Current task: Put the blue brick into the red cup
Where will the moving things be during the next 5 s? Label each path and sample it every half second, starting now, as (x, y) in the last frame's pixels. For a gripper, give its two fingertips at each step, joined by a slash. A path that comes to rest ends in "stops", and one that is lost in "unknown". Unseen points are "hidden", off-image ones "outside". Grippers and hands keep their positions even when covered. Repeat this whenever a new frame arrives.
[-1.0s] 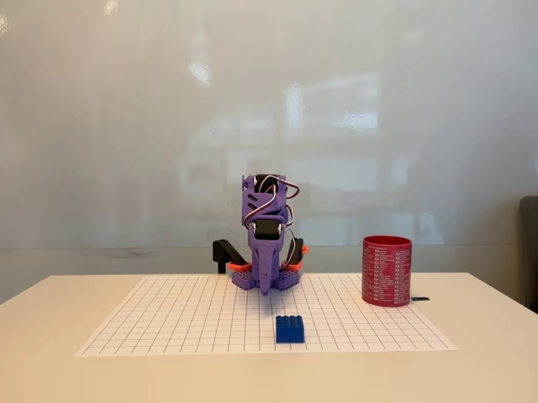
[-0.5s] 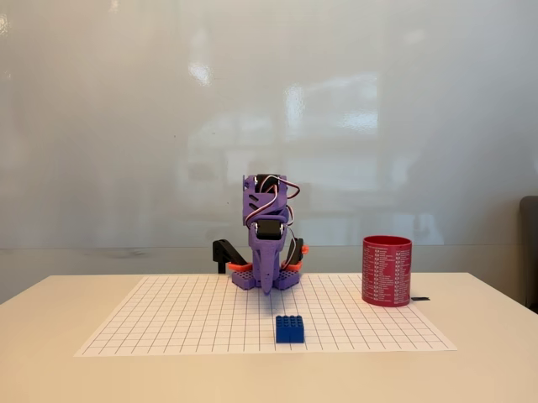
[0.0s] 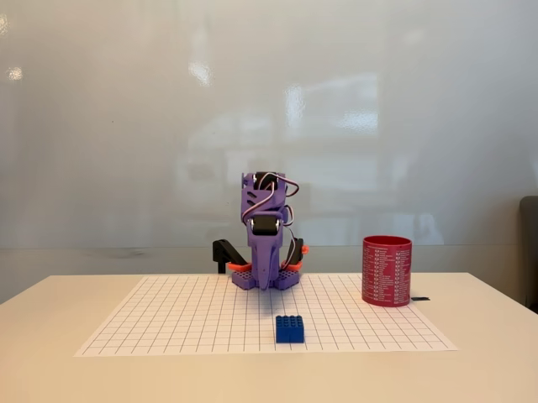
gripper: (265, 294)/(265, 294) (271, 240)/(271, 240) (311, 278)/(311, 278) (309, 306)/(309, 306) (286, 309)/(286, 309) (306, 303)/(306, 303) (312, 321)/(312, 321) (299, 324)/(305, 338) (295, 310)/(310, 339) (281, 332)/(288, 359) (276, 338)/(278, 347)

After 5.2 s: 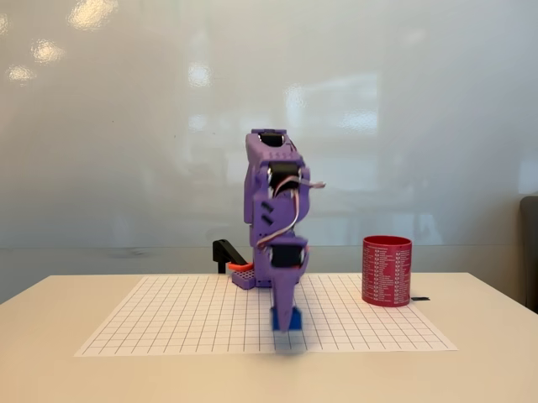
blue brick: (286, 318) (377, 203) (371, 217) (366, 230) (374, 229) hidden hidden hidden hidden hidden hidden
gripper: (282, 328)/(284, 334) (365, 224)/(379, 217) (382, 200)/(398, 195) (360, 241)/(377, 239) (370, 239)/(386, 236) (376, 245)/(396, 242) (379, 240)/(411, 235) (386, 190)/(386, 190) (261, 159)/(261, 159) (262, 289)/(262, 289) (261, 296)/(261, 296)

